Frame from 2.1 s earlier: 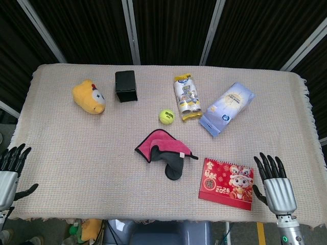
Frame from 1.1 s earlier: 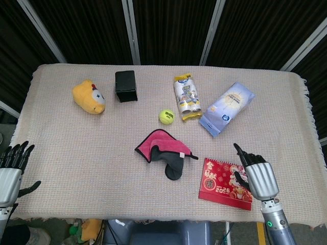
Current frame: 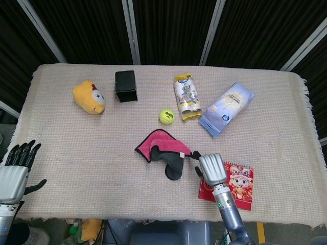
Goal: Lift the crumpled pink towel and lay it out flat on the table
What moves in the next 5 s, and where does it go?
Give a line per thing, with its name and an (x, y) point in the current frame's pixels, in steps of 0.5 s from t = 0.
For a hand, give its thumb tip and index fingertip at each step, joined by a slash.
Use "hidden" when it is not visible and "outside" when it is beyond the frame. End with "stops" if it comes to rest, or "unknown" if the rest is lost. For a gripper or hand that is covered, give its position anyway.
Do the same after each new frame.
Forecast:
left robot hand: (46, 180)/(40, 144) (48, 181)/(43, 145) (49, 182)/(44, 146) (50, 182)/(46, 146) (50, 182)/(46, 146) (50, 182)/(47, 147) (50, 182)/(47, 146) (53, 180)/(50, 144) (60, 173)/(56, 137) (76, 164)/(75, 129) (89, 160)/(91, 127)
right robot hand: (196, 167)/(193, 155) (195, 164)/(192, 155) (197, 161)/(197, 153) (196, 160)/(195, 154) (194, 158)/(194, 154) (194, 155)/(195, 153) (194, 148)/(195, 145) (190, 137)/(190, 134) (183, 129)/(182, 125) (184, 126)/(183, 123) (184, 125)/(182, 121)

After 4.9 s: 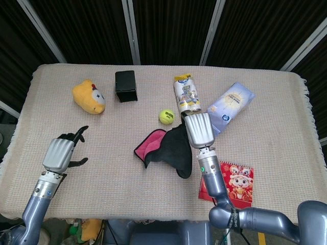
pink and gray towel: (168, 148) (168, 145) (168, 137) (169, 136) (169, 137) (169, 137) (168, 137) (166, 135) (164, 133) stops
left robot hand: (87, 159)/(87, 127) (96, 162)/(100, 128) (94, 160)/(96, 126) (111, 157)/(109, 121) (127, 160)/(125, 125) (135, 161)/(131, 126) (141, 161)/(136, 126) (145, 160)/(140, 125) (146, 160)/(141, 124) (144, 157)/(140, 122) (143, 157)/(138, 120)
right robot hand: (184, 126)/(183, 122) (180, 120)/(179, 116) (173, 108)/(171, 104) (172, 107)/(170, 103) (171, 109)/(168, 104) (170, 109)/(168, 105) (166, 107)/(164, 102) (158, 104)/(156, 99) (151, 104)/(149, 99) stops

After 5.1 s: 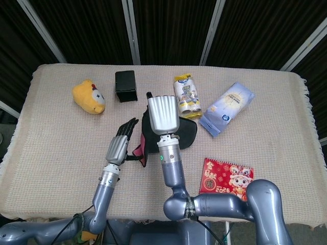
left robot hand: (143, 157)/(138, 120) (148, 160)/(141, 124) (153, 164)/(144, 128) (149, 159)/(141, 124) (142, 145)/(132, 111) (134, 137)/(123, 104) (127, 131)/(115, 99) (133, 138)/(121, 105) (138, 155)/(128, 120) (146, 164)/(138, 131) (147, 161)/(139, 130)
right robot hand: (151, 106)/(149, 101) (150, 107)/(148, 102) (147, 109)/(145, 104) (147, 109)/(145, 104) (147, 109)/(145, 104) (150, 109)/(148, 104) (153, 108)/(151, 103) (153, 109)/(151, 103) (151, 110)/(149, 105) (147, 111)/(145, 105) (144, 111)/(142, 106)

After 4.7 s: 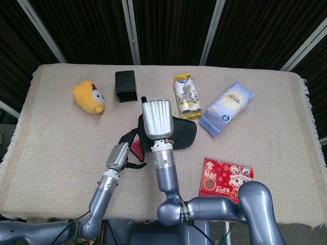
pink and gray towel: (162, 134) (161, 133) (161, 133) (160, 132) (158, 131) (157, 131) (157, 131) (156, 130) (153, 128) (152, 126) (153, 122)
left robot hand: (146, 163)/(138, 130) (148, 160)/(139, 129) (148, 156)/(139, 133) (138, 150)/(134, 124) (130, 144)/(129, 121) (128, 140)/(127, 126) (127, 138)/(126, 127) (127, 132)/(127, 122) (126, 124)/(128, 115) (127, 118)/(129, 110) (128, 115)/(130, 106)
right robot hand: (146, 110)/(144, 105) (143, 111)/(141, 106) (144, 111)/(142, 106) (146, 110)/(144, 105) (146, 110)/(144, 105) (146, 110)/(144, 104) (147, 109)/(145, 104) (152, 109)/(150, 104) (158, 108)/(157, 104) (170, 106)/(169, 101) (182, 102)/(183, 98)

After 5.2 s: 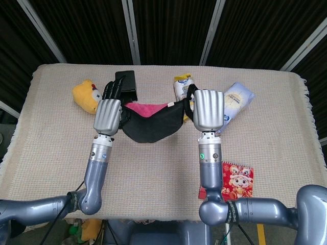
pink and gray towel: (153, 121) (160, 119) (171, 118) (174, 129) (175, 142) (172, 154) (174, 159) (176, 161) (176, 169) stops
left robot hand: (129, 113)/(131, 105) (139, 109)/(142, 101) (151, 112)/(153, 104) (151, 134)/(154, 126) (146, 153)/(149, 146) (144, 169)/(148, 162) (144, 179)/(149, 171) (144, 185)/(150, 178) (144, 192)/(151, 184) (139, 195)/(151, 173) (129, 187)/(141, 155)
right robot hand: (188, 100)/(189, 96) (197, 94)/(199, 91) (206, 94)/(208, 91) (212, 111)/(214, 108) (217, 130)/(219, 127) (220, 144)/(222, 141) (223, 152)/(225, 149) (227, 158)/(228, 154) (232, 165)/(235, 152) (237, 163)/(239, 141) (247, 154)/(250, 128)

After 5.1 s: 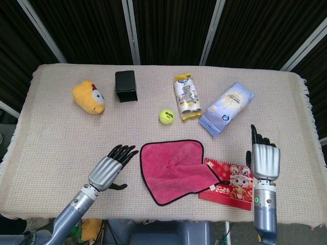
pink and gray towel: (176, 171) (176, 171) (176, 171) (176, 171) (176, 171) (176, 171) (173, 170) (167, 166) (162, 163) stops
left robot hand: (127, 185)/(138, 152) (115, 184)/(124, 150) (114, 175)/(127, 150) (125, 166)/(141, 151) (137, 165)/(152, 153) (139, 168)/(154, 155) (135, 164)/(150, 152) (128, 159)/(143, 147) (124, 156)/(138, 143) (122, 169)/(142, 143) (132, 182)/(151, 165)
right robot hand: (249, 152)/(252, 125) (256, 160)/(260, 134) (255, 163)/(259, 136) (256, 162)/(261, 136) (257, 161)/(262, 135) (257, 160)/(263, 135) (257, 161)/(262, 135) (255, 161)/(260, 135) (254, 162)/(258, 136) stops

